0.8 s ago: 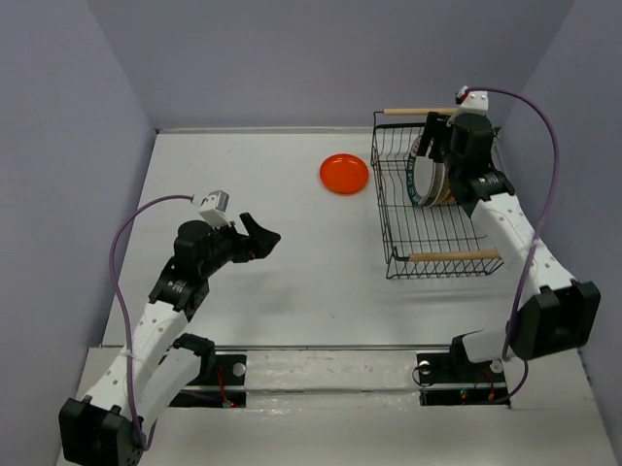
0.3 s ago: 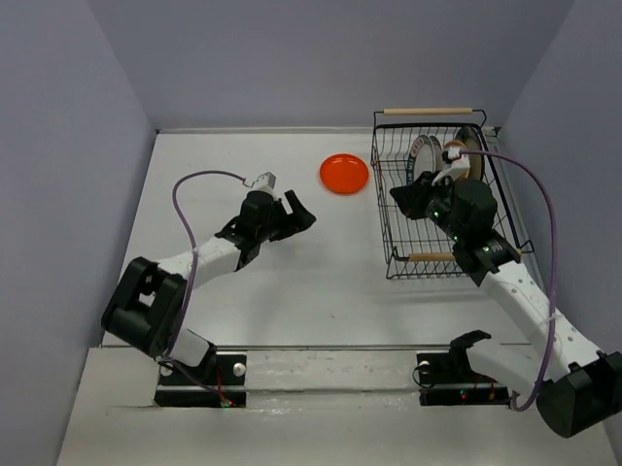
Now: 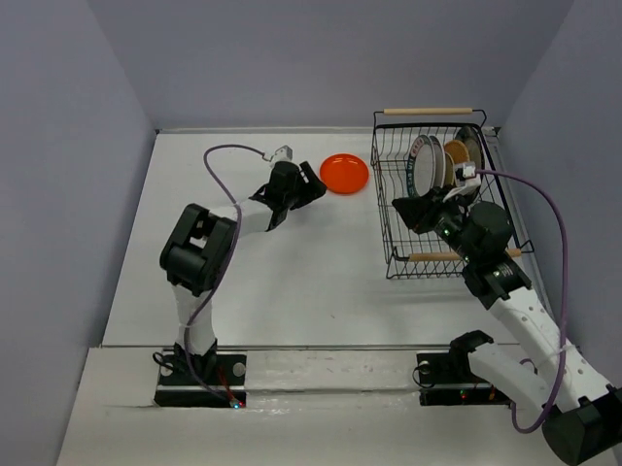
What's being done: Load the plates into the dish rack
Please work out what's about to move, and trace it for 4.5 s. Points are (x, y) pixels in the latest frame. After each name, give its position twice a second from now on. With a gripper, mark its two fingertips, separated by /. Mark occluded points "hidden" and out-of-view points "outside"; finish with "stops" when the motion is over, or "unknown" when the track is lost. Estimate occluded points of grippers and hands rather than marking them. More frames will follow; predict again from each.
orange-red plate: (344, 174) (348, 172) (316, 219) (309, 222) (320, 209) (418, 139) (413, 157) (410, 173) (411, 180) (411, 181)
robot's left gripper: (307, 195)/(325, 186) (327, 172)/(327, 172) (293, 219)/(293, 219) (280, 215)/(280, 215) (266, 227)/(288, 228) (233, 226)/(263, 232) stops
robot's right gripper: (392, 199)/(396, 199) (383, 213)/(386, 212) (361, 218)/(380, 215) (321, 227)/(341, 217) (335, 210)/(336, 209) (429, 148)/(431, 148) (425, 159)/(427, 159) (420, 173)/(422, 173) (411, 176)/(429, 176) (400, 146)/(429, 147)

